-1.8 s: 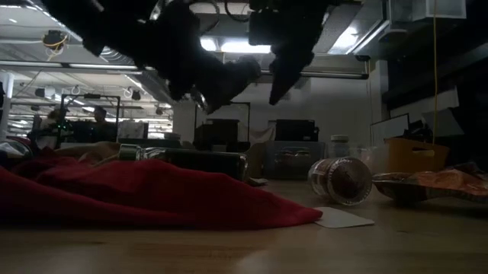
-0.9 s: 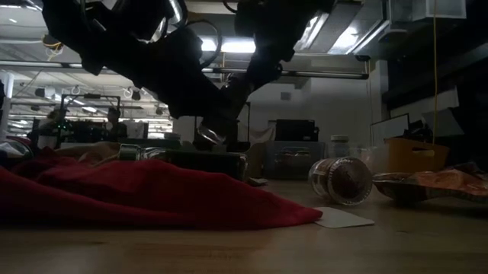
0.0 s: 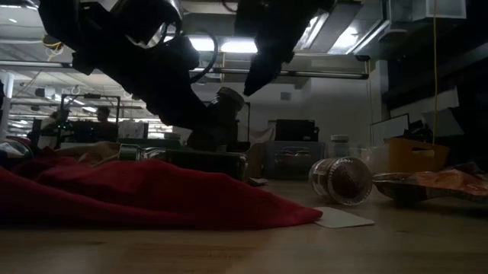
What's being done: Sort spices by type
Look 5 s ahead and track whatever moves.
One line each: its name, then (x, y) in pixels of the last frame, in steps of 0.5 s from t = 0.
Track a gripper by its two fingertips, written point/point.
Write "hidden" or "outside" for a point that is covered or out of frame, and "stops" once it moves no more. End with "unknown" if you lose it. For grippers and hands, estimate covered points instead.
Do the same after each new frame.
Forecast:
glass spice jar with dark contents: (217, 121) (235, 122) (243, 133) (245, 145) (244, 145) (242, 145) stops
robot's left gripper: (215, 130)/(217, 124) (232, 131)/(236, 125) (240, 143)/(248, 139) (239, 156)/(247, 153) (234, 165)/(243, 161) (234, 166)/(241, 164) (236, 161)/(245, 155) (249, 147)/(260, 139) (245, 129)/(254, 121) (240, 94)/(249, 77) (247, 92)/(256, 78)
robot's right gripper: (246, 84)/(246, 92) (280, 44)/(279, 49) (320, 15)/(316, 23) (318, 76)/(314, 85) (302, 130)/(300, 135) (264, 134)/(268, 138) (249, 134)/(253, 139) (251, 137)/(254, 142) (255, 146)/(258, 150) stops

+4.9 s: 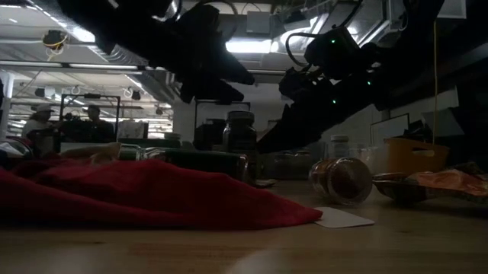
glass spice jar with dark contents: (239, 145) (239, 145) (239, 145) (239, 145) (228, 128) (188, 94) (144, 104) (129, 128) (125, 138) (123, 146) (121, 150)
robot's left gripper: (244, 96)/(253, 81) (240, 91)/(250, 79) (240, 119)/(249, 111) (240, 127)/(248, 122) (233, 113)/(239, 108) (187, 73)/(195, 69) (145, 87)/(155, 88) (127, 111)/(140, 113) (123, 128)/(137, 129) (122, 130)/(138, 131) (125, 126)/(141, 128)

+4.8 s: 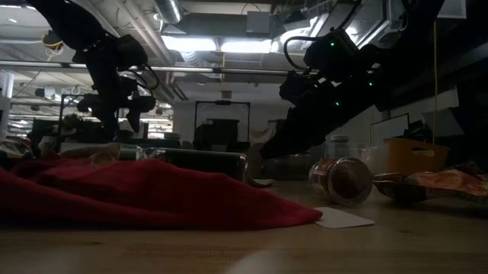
green-labelled spice bottle: (184, 165) (184, 165) (184, 165) (184, 165) (184, 165) (184, 165) (184, 165) (180, 165) (173, 158) (170, 143) (176, 118)
robot's left gripper: (122, 130)/(138, 131) (135, 113)/(150, 113) (160, 105)/(173, 100) (176, 90)/(187, 82) (187, 81)/(196, 71) (188, 80)/(197, 69) (188, 79)/(198, 69) (190, 77)/(199, 67) (195, 69)/(202, 57) (196, 56)/(200, 41) (173, 24)/(171, 3)
robot's right gripper: (259, 151)/(261, 155) (263, 146)/(260, 154) (268, 123)/(257, 136) (251, 102)/(239, 111) (240, 93)/(230, 102) (218, 87)/(213, 98) (208, 133)/(202, 139) (213, 163)/(206, 163) (218, 193)/(210, 188) (214, 187)/(208, 184) (206, 114)/(205, 119)

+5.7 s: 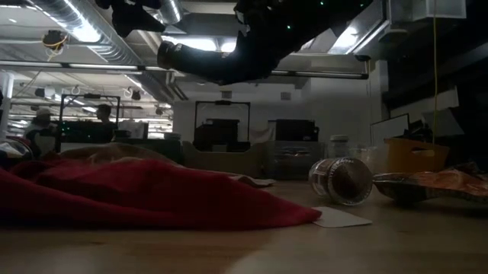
green-labelled spice bottle: (204, 64) (198, 59) (192, 55) (186, 51) (176, 54) (167, 56) (139, 78) (111, 99) (102, 132) (104, 147) (105, 149)
robot's left gripper: (164, 29)/(161, 9) (167, 52)/(165, 39) (173, 60)/(169, 52) (183, 57)/(180, 49) (180, 56)/(175, 47) (162, 65)/(158, 58) (113, 74)/(118, 72) (95, 96)/(106, 97) (92, 121)/(102, 124) (100, 140)/(109, 141) (101, 141)/(112, 143)
robot's right gripper: (213, 75)/(218, 80) (211, 72)/(216, 77) (208, 67)/(214, 73) (207, 63)/(212, 70) (206, 60)/(211, 69) (205, 60)/(211, 70) (207, 65)/(214, 74) (211, 70)/(216, 79) (219, 83)/(224, 90) (220, 85)/(225, 91) (222, 86)/(226, 93)

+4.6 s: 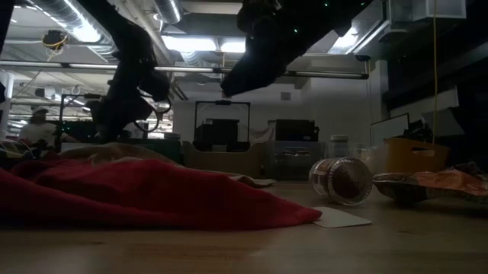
robot's left gripper: (100, 141)/(109, 142) (97, 139)/(108, 141) (88, 124)/(97, 125) (74, 96)/(93, 94) (51, 81)/(74, 78) (68, 78)/(89, 67) (51, 70)/(75, 57) (100, 87)/(121, 77) (109, 89)/(126, 79) (167, 88)/(182, 83) (167, 123)/(178, 124)
robot's right gripper: (221, 86)/(226, 92) (222, 86)/(226, 93) (222, 86)/(226, 93) (228, 94)/(231, 99) (235, 100)/(237, 106) (247, 104)/(251, 106) (256, 96)/(258, 99) (253, 94)/(256, 97) (247, 89)/(251, 93) (238, 80)/(244, 85) (239, 81)/(245, 85)

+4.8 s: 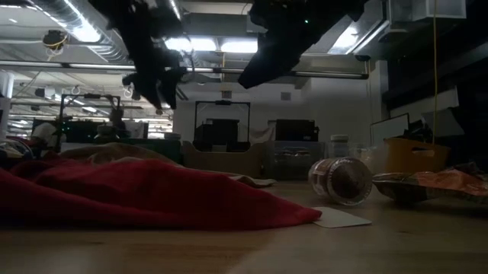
white-labelled spice jar: (172, 152) (172, 152) (172, 152) (172, 152) (171, 152) (178, 133) (203, 99) (211, 106) (213, 123) (215, 140) (216, 144)
robot's left gripper: (162, 108)/(175, 109) (165, 135)/(177, 137) (171, 135)/(182, 137) (171, 139)/(182, 141) (171, 143)/(180, 144) (181, 126)/(191, 124) (208, 88)/(215, 79) (219, 103)/(224, 91) (230, 139)/(235, 131) (224, 148)/(230, 138) (231, 133)/(239, 120)
robot's right gripper: (239, 81)/(245, 85) (239, 81)/(245, 86) (239, 81)/(245, 85) (239, 81)/(244, 85) (239, 81)/(244, 85) (251, 73)/(255, 79) (280, 55)/(283, 62) (281, 56)/(285, 65) (282, 52)/(284, 64) (281, 59)/(283, 70) (277, 71)/(279, 82)

